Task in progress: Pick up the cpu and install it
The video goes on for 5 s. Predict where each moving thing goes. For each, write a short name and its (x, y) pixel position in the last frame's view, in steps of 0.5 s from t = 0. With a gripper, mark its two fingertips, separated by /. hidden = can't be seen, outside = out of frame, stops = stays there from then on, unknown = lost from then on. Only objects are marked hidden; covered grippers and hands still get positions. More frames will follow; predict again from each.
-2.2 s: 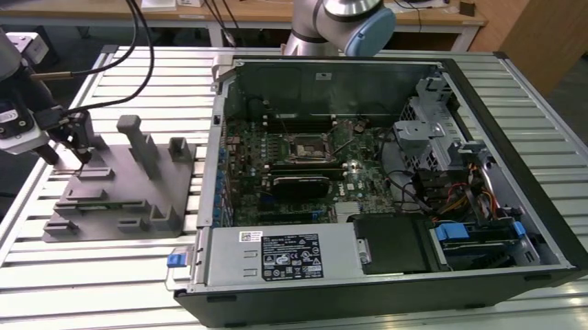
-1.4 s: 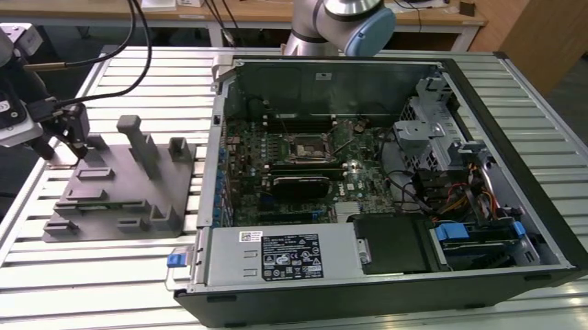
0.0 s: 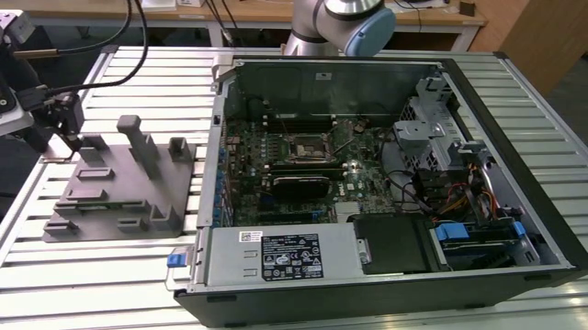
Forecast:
silver square CPU: (58, 149) (54, 144) (51, 140) (46, 136) (41, 131) (35, 125) (29, 119) (21, 109) (10, 95) (2, 83) (3, 76)
gripper: (81, 152)/(53, 153) (78, 148)/(49, 148) (75, 143)/(45, 144) (71, 139)/(41, 139) (69, 135)/(38, 136) (65, 130)/(34, 131) (59, 123)/(27, 123) (52, 113)/(19, 114) (42, 101)/(8, 101) (32, 88)/outside (32, 82)/outside

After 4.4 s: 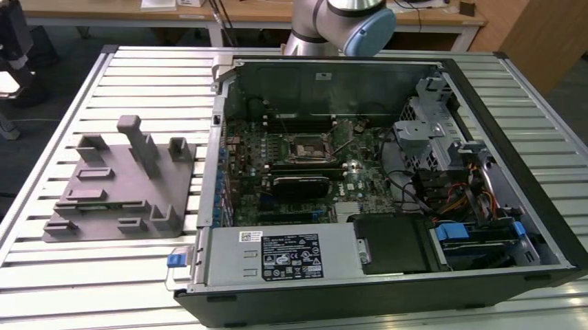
silver square CPU: (2, 84) (3, 77) (14, 74) (31, 74) (54, 75) (71, 75) (92, 75) (113, 75) (132, 76) (150, 76) (169, 77)
gripper: (34, 90)/outside (30, 82)/outside (46, 82)/(10, 82) (65, 82)/(29, 82) (84, 82)/(48, 82) (103, 82)/(67, 82) (121, 82)/(86, 82) (140, 82)/(105, 83) (158, 83)/(124, 83) (176, 83)/(142, 83) (194, 83)/(160, 84)

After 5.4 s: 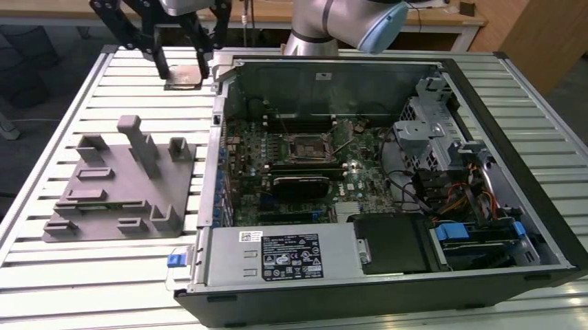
silver square CPU: (184, 77) (202, 77) (219, 76) (235, 74) (252, 71) (269, 70) (285, 70) (297, 70) (301, 70) (305, 70) (310, 71)
gripper: (208, 83)/(175, 84) (225, 83)/(192, 84) (240, 82)/(208, 82) (255, 80)/(223, 81) (268, 78)/(237, 78) (283, 77)/(253, 77) (299, 77)/(269, 77) (313, 77)/(284, 77) (322, 77)/(293, 77) stops

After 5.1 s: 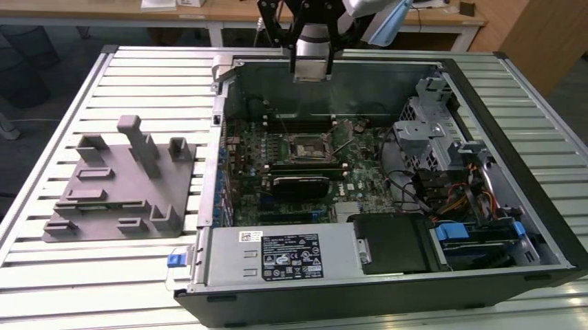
gripper: (324, 78)/(295, 77) (325, 79)/(295, 76) (325, 81)/(296, 76) (325, 83)/(297, 76) (325, 84)/(298, 76) (325, 86)/(299, 76) (325, 87)/(300, 77) (324, 89)/(301, 77) (324, 90)/(302, 77) stops

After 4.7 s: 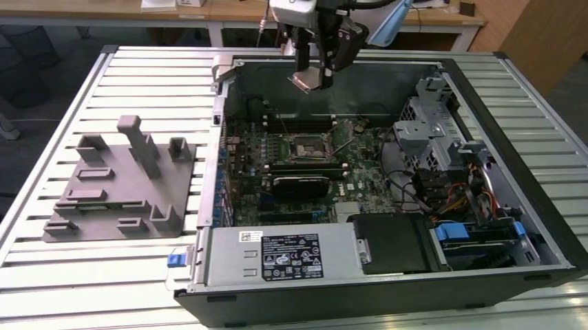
silver square CPU: (310, 80) (310, 81) (310, 81) (310, 83) (310, 85) (310, 88) (310, 90) (310, 88) (310, 90) (311, 93) (311, 96)
gripper: (323, 93)/(303, 78) (322, 95)/(305, 79) (321, 96)/(306, 80) (319, 99)/(307, 81) (318, 101)/(308, 83) (317, 104)/(309, 85) (316, 107)/(309, 88) (315, 105)/(309, 87) (315, 102)/(309, 85) (317, 105)/(311, 88) (316, 109)/(311, 92)

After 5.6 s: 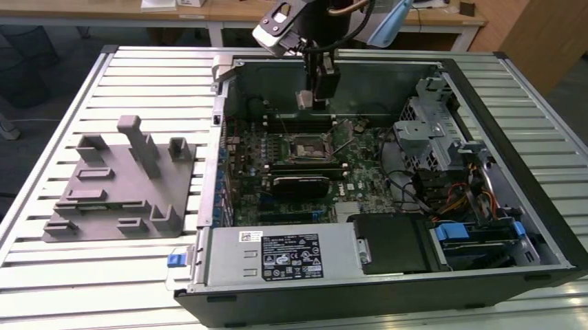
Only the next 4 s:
silver square CPU: (312, 99) (313, 102) (313, 106) (314, 109) (314, 112) (314, 115) (314, 119) (314, 122) (314, 125)
gripper: (317, 114)/(312, 97) (316, 118)/(311, 101) (316, 121)/(311, 105) (318, 122)/(313, 106) (318, 125)/(313, 109) (318, 129)/(313, 112) (317, 132)/(313, 116) (317, 135)/(312, 119) (316, 138)/(312, 122)

